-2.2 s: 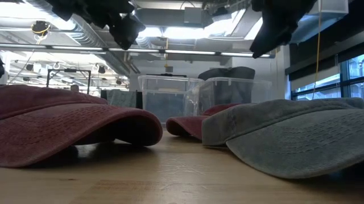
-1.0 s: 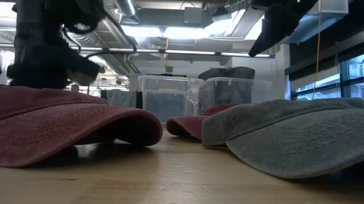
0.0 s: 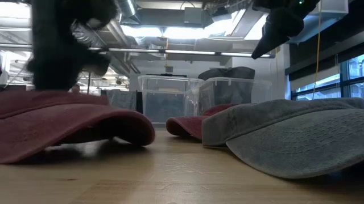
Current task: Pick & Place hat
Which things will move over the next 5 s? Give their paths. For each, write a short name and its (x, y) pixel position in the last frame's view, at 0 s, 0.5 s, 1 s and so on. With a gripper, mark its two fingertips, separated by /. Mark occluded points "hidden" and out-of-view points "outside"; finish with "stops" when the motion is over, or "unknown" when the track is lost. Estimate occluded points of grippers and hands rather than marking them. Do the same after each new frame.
maroon baseball cap: (63, 122) (107, 85) (151, 49) (176, 39) (171, 69) (169, 80) (171, 89) (168, 95) (164, 98) stops
robot's left gripper: (58, 124)/(58, 124) (133, 19)/(133, 17) outside (170, 19)/(170, 20) (165, 51)/(164, 52) (167, 53)/(167, 54) (170, 59)/(170, 60) (166, 70)/(165, 72) (160, 73)/(159, 74) (162, 71)/(160, 74) (163, 70)/(159, 75)

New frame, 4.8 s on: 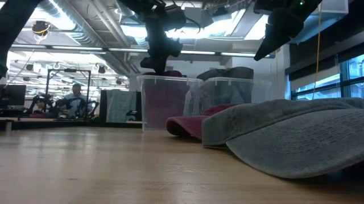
maroon baseball cap: (219, 122) (219, 122) (219, 122) (219, 122) (219, 122) (219, 122) (221, 119) (228, 110) (239, 91) (251, 73) (230, 59)
robot's left gripper: (163, 71)/(160, 75) (161, 67)/(157, 74) (161, 45)/(162, 49) (176, 46)/(179, 42) (181, 28)/(184, 21) (177, 30)/(179, 22) (178, 29)/(179, 21) (178, 28)/(180, 20) (188, 10)/outside (189, 8)/outside (188, 12)/outside
robot's right gripper: (255, 60)/(256, 60) (259, 62)/(259, 62) (258, 61)/(258, 62) (269, 64)/(277, 71) (267, 84)/(275, 98) (266, 104)/(276, 119) (256, 112)/(261, 119) (257, 96)/(257, 96) (259, 53)/(259, 53) (252, 35)/(252, 35) (232, 11)/(232, 11)

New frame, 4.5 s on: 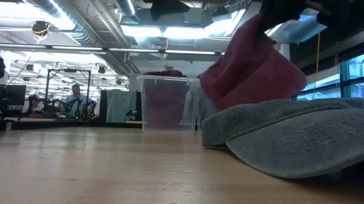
maroon baseball cap: (251, 73) (230, 59) (209, 46) (184, 42) (180, 41) (175, 45) (175, 44) (175, 35) (171, 28) (170, 47) (169, 59)
robot's left gripper: (189, 8)/outside (188, 12)/outside (186, 8)/outside (184, 5)/outside (183, 17)/outside (180, 8)/outside outside outside outside (174, 22)/(174, 22) (177, 37)/(177, 37)
robot's right gripper: (252, 35)/(252, 35) (232, 11)/(232, 11) outside outside outside (197, 2)/(197, 1) (199, 5)/(199, 4) (215, 26)/(211, 21) (246, 27)/(240, 26) (248, 27)/(243, 27) (248, 37)/(243, 36)

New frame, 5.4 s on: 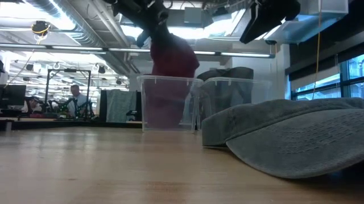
maroon baseball cap: (172, 66) (173, 72) (170, 73) (168, 80) (167, 86) (166, 91) (165, 94) (165, 92) (165, 93) (165, 96) (165, 96)
robot's left gripper: (175, 42)/(175, 42) (172, 51)/(172, 51) (177, 46)/(177, 46) (172, 56)/(172, 56) (171, 70)/(171, 70) (171, 74)/(170, 75) (172, 75)/(169, 78) (168, 69)/(166, 73) (166, 65)/(164, 68) (161, 73)/(158, 75) (157, 47)/(156, 47)
robot's right gripper: (244, 43)/(241, 41) (244, 44)/(241, 42) (246, 46)/(243, 44) (249, 48)/(247, 46) (251, 49)/(248, 47) (251, 49)/(248, 47) (251, 49)/(248, 47) (255, 50)/(250, 49) stops

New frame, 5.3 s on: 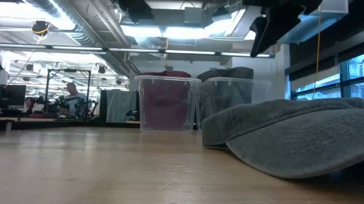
grey baseball cap: (292, 135) (292, 135) (292, 135) (292, 135) (270, 103) (234, 49) (226, 34) (236, 43) (238, 60) (236, 78) (235, 83)
robot's left gripper: (154, 17)/(151, 11) (148, 7)/outside (141, 0)/outside outside (138, 2)/outside (138, 2)/outside (138, 2)/outside (138, 2)/outside (138, 2)/outside (138, 3)/outside (138, 5)/outside
robot's right gripper: (259, 52)/(252, 56) (258, 90)/(250, 91) (278, 141)/(266, 138) (280, 155)/(275, 153) (270, 101)/(267, 102) outside/(236, 3) outside (235, 14)/(236, 15) (231, 20)/(231, 21) (233, 47)/(233, 48) (229, 62)/(229, 63)

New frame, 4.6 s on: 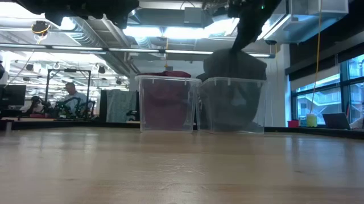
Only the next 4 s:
grey baseball cap: (236, 81) (235, 83) (234, 86) stops
robot's left gripper: (138, 3)/outside (138, 5)/outside (137, 6)/outside (131, 24)/(126, 16) (114, 32)/(109, 24) (106, 35)/(100, 25) (102, 42)/(97, 34) (103, 50)/(100, 43) (103, 61)/(102, 55)
robot's right gripper: (232, 52)/(232, 53) (228, 62)/(228, 62) (238, 35)/(240, 39) (264, 40)/(262, 49) (282, 35)/(277, 46) (292, 40)/(286, 50) (293, 44)/(287, 54) (280, 51)/(277, 59) (278, 57)/(277, 64)

